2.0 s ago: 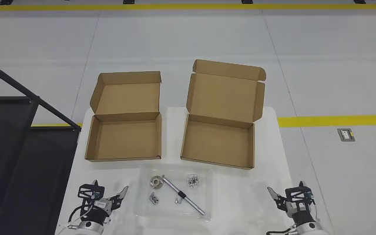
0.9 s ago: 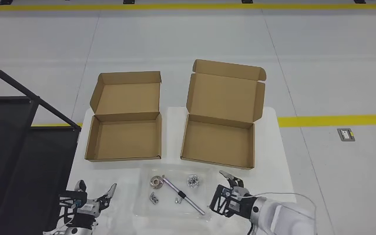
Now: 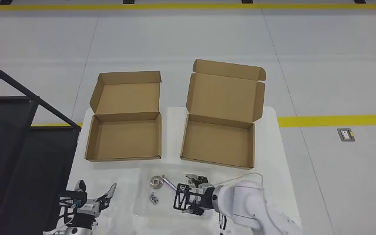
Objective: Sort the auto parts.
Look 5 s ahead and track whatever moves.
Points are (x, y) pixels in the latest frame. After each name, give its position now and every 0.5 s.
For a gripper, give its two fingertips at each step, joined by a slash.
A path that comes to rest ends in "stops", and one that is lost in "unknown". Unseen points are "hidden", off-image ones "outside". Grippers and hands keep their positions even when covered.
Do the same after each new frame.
round silver slotted hub: (193, 181) (193, 181) (193, 181) (189, 179) (185, 168) (181, 150) (186, 127) (199, 129) (204, 131) hidden hidden
robot's right gripper: (183, 215)/(191, 174) (184, 203)/(194, 169) (186, 200)/(196, 168) (187, 190)/(191, 176) (175, 178)/(180, 158) (174, 164)/(181, 144) (182, 128)/(192, 119) (196, 131)/(206, 124) (199, 134)/(210, 127) (191, 136)/(216, 121) (179, 144)/(200, 120)

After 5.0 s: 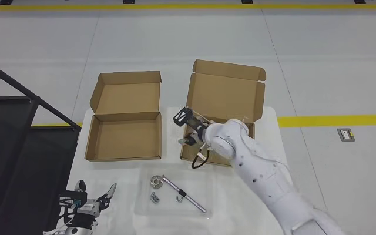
metal rod with black band: (184, 195) (184, 195) (184, 195) hidden hidden hidden hidden hidden hidden (210, 138) (222, 136)
small silver bolt: (177, 199) (177, 199) (177, 199) hidden hidden hidden hidden hidden (175, 199) (172, 197) (170, 193)
robot's right gripper: (179, 144)/(200, 120) (177, 196)/(192, 159) (173, 203)/(187, 166) (171, 201)/(186, 170) (176, 201)/(189, 178) (179, 196)/(187, 183) (179, 197)/(186, 187) (178, 190)/(178, 190) (183, 165)/(184, 165) (201, 140)/(201, 139) (218, 136)/(219, 135)

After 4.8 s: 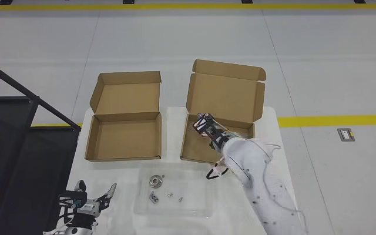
metal rod with black band: (218, 135) (227, 138) (229, 143) (229, 145) stops
robot's right gripper: (212, 134)/(213, 134) (224, 140)/(224, 140) (227, 144)/(228, 143) (223, 144)/(233, 137) (209, 151)/(219, 139) (182, 186)/(187, 167) (177, 202)/(181, 167) (174, 207)/(174, 170) (171, 202)/(172, 185) (168, 197)/(168, 187) (169, 191)/(169, 190)

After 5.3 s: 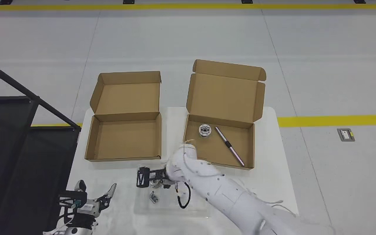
small silver bolt: hidden hidden hidden hidden hidden hidden hidden (193, 146) (193, 150) (196, 155) (200, 155)
robot's right gripper: (161, 181)/(161, 181) (174, 153)/(174, 153) (187, 148)/(187, 147) (192, 145)/(193, 144) (191, 148)/(195, 140) (186, 148)/(190, 140) (182, 176)/(183, 163) (185, 194)/(182, 183) (186, 203)/(181, 188) (189, 209)/(184, 196) (188, 208)/(184, 188)

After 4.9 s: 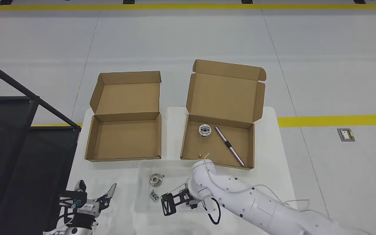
robot's right gripper: (188, 208)/(184, 194) (191, 215)/(183, 180) (189, 209)/(187, 182) (189, 208)/(191, 192) (188, 208)/(192, 192) (187, 207)/(192, 193) (186, 206)/(190, 192) (186, 202)/(189, 193) (187, 193)/(187, 192) (187, 170)/(187, 169) (198, 146)/(199, 145)

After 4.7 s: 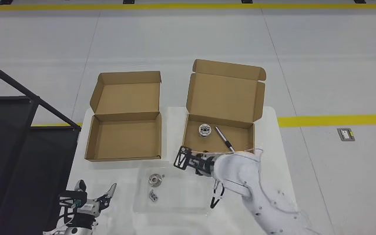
robot's left gripper: (79, 182)/(118, 185) (79, 182)/(118, 185) (79, 182)/(118, 185) (79, 182)/(118, 185) (79, 182)/(118, 185) (79, 181)/(118, 185) (77, 160)/(116, 183) (119, 153)/(130, 192) (122, 154)/(132, 192) (134, 156)/(139, 195) (153, 157)/(146, 196)
robot's right gripper: (192, 161)/(192, 160) (203, 144)/(204, 143) (207, 148)/(210, 144) (201, 146)/(206, 138) (196, 164)/(199, 151) (197, 180)/(205, 145) (193, 212)/(189, 165) outside/(187, 200) stops

